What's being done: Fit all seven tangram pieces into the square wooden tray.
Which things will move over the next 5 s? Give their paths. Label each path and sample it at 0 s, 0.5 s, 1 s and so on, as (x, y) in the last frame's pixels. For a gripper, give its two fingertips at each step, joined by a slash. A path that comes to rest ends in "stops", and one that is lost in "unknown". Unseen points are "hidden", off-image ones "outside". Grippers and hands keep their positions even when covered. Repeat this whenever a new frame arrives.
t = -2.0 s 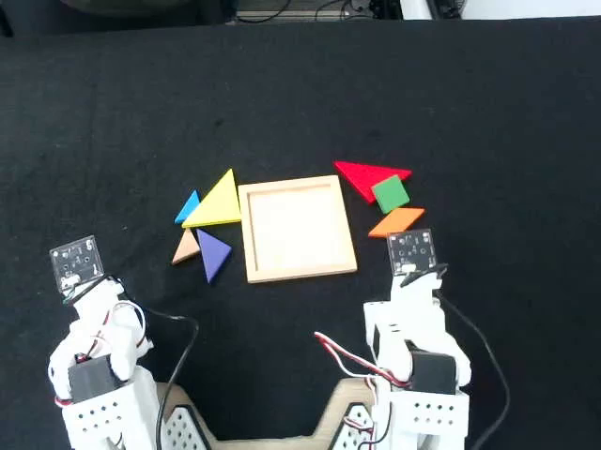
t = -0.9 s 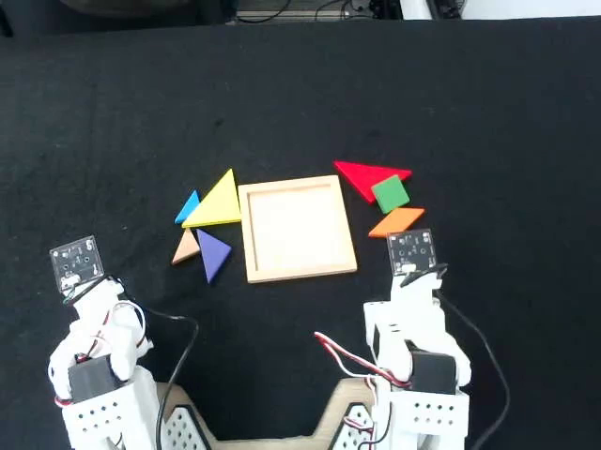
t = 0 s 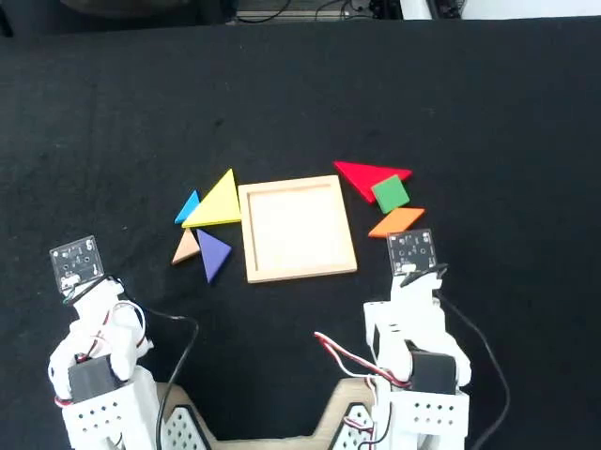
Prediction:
left gripper: (109, 317)/(116, 315) (109, 317)/(116, 315) (109, 317)/(116, 315) (114, 315)/(121, 314) (127, 312)/(133, 311) (136, 303)/(143, 303) (139, 287)/(147, 287) (103, 224)/(111, 223) (19, 279)/(25, 276) (13, 333)/(94, 354) (27, 328)/(151, 354)
right gripper: (400, 306)/(407, 306) (400, 306)/(407, 306) (400, 306)/(407, 306) (400, 306)/(407, 306) (400, 306)/(407, 306) (400, 306)/(407, 306) (400, 306)/(407, 306) (412, 213)/(419, 213) (483, 214)/(495, 213) (489, 254)/(547, 264) (468, 266)/(576, 282)

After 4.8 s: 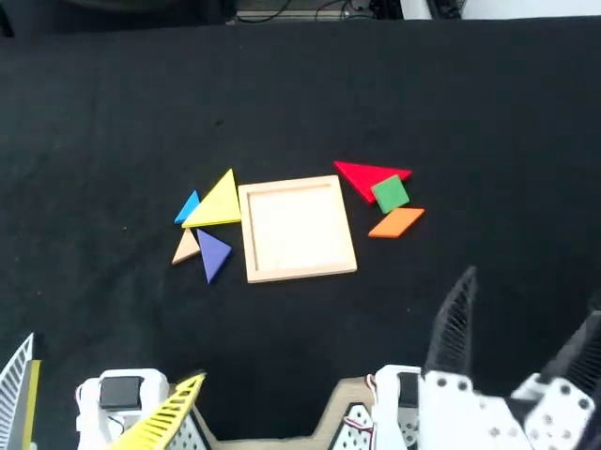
left gripper: (33, 333)/(205, 374) (19, 321)/(72, 323) (47, 304)/(61, 301) (45, 291)/(57, 290) (79, 208)/(97, 205) (127, 188)/(146, 186) (169, 191)/(187, 191) (169, 204)/(193, 203) (161, 205)/(185, 202) (152, 200)/(174, 196) (148, 197)/(169, 193)
right gripper: (473, 267)/(599, 292) (460, 265)/(538, 267) (448, 277)/(485, 275) (458, 274)/(490, 272) (463, 220)/(501, 214) (446, 188)/(478, 183) (422, 173)/(448, 169) (391, 186)/(415, 176) (370, 189)/(392, 175) (369, 190)/(387, 172) (375, 191)/(388, 170)

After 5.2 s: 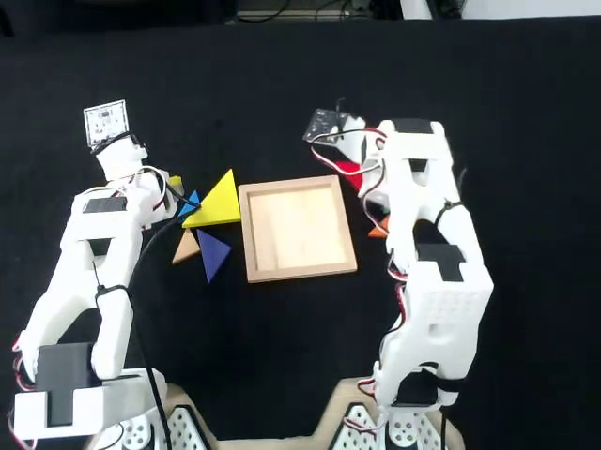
red triangle: (372, 179) (372, 179) (369, 180) (367, 180) (367, 179) (368, 179) (367, 184) (357, 175) (352, 170) (348, 167) (345, 164)
right gripper: (379, 191)/(391, 169) (380, 194)/(388, 169) (376, 193)/(382, 167) (373, 194)/(378, 167) (373, 193)/(378, 166) (375, 191)/(380, 166) (375, 195)/(381, 171) (372, 187)/(377, 166) (365, 183)/(370, 161) (357, 182)/(363, 158) (353, 179)/(360, 155)

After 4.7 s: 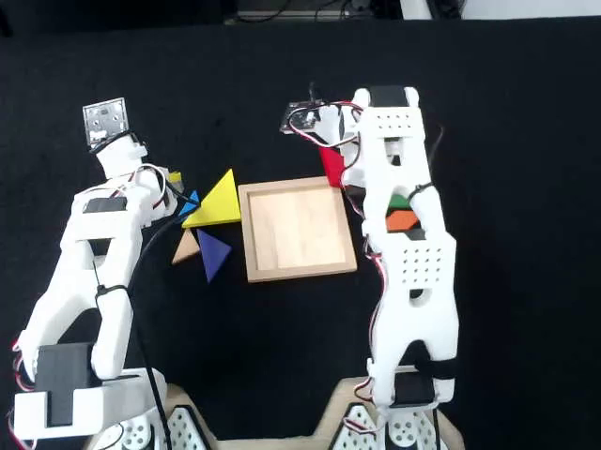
red triangle: (347, 166) (344, 163) (343, 159) (341, 155) (338, 151) (346, 145) (325, 206) (304, 249) (297, 255) (297, 254) (295, 245)
left gripper: (148, 194)/(169, 188) (148, 194)/(169, 188) (148, 194)/(169, 188) (148, 194)/(169, 188) (148, 194)/(169, 188) (148, 194)/(169, 188) (150, 198)/(171, 192) (143, 199)/(163, 193) (129, 196)/(147, 188) stops
right gripper: (354, 181)/(361, 157) (352, 178)/(359, 154) (350, 174)/(357, 151) (349, 168)/(355, 150) (349, 158)/(353, 144) (356, 154)/(360, 140) (334, 212)/(337, 198) (315, 252)/(316, 238) (310, 257)/(310, 243) (311, 258)/(311, 242) (308, 246)/(309, 228)

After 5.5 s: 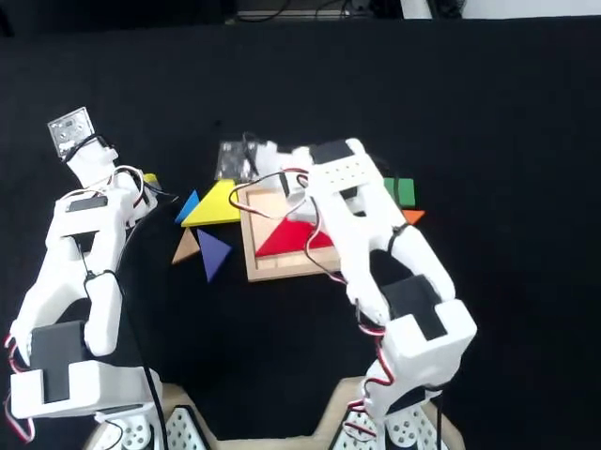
red triangle: (294, 240) (294, 239) (294, 239) (294, 239) (296, 250) (297, 258) stops
square wooden tray: (296, 226) (296, 226) (296, 226) (296, 226) (297, 228) (297, 232) (296, 237) stops
left gripper: (129, 196)/(147, 188) (129, 196)/(147, 188) (129, 196)/(147, 188) (129, 196)/(147, 188) (129, 196)/(147, 188) (129, 196)/(147, 188) (129, 196)/(148, 188) (140, 199)/(159, 192) (175, 210)/(195, 205) (177, 207)/(199, 201) (178, 213)/(200, 207)
right gripper: (299, 222)/(301, 209) (290, 212)/(298, 202) (289, 210)/(297, 201) (287, 213)/(295, 203) (291, 226)/(298, 216) (308, 220)/(316, 212) (344, 206)/(353, 200) (402, 212)/(413, 211) (399, 215)/(410, 214) (373, 225)/(383, 221) (357, 229)/(368, 225)

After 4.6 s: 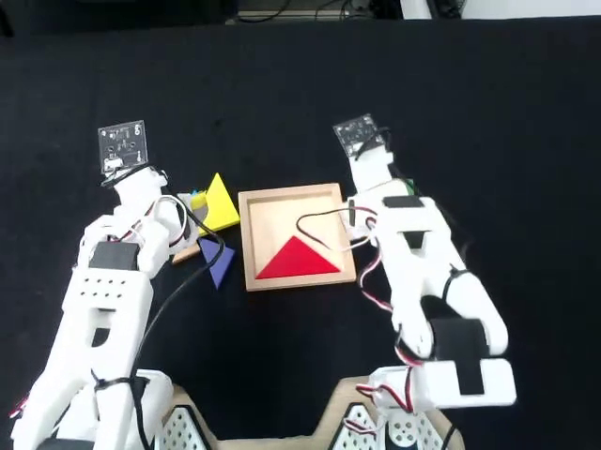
small tan triangle: (186, 247) (186, 247) (186, 247) (186, 247) (186, 247) (186, 247) (186, 247) (186, 247) (183, 248) (176, 250) (172, 252)
left gripper: (177, 206)/(199, 200) (178, 215)/(200, 209) (183, 211)/(207, 209) (188, 207)/(213, 210) (193, 203)/(220, 210) (201, 208)/(226, 214) (206, 199)/(237, 205) (205, 195)/(244, 199) (198, 195)/(239, 199) (194, 198)/(231, 206) (189, 201)/(224, 215)
right gripper: (367, 227)/(377, 223) (355, 230)/(365, 225) (362, 228)/(372, 224) (369, 227)/(380, 223) (377, 226)/(387, 222) stops

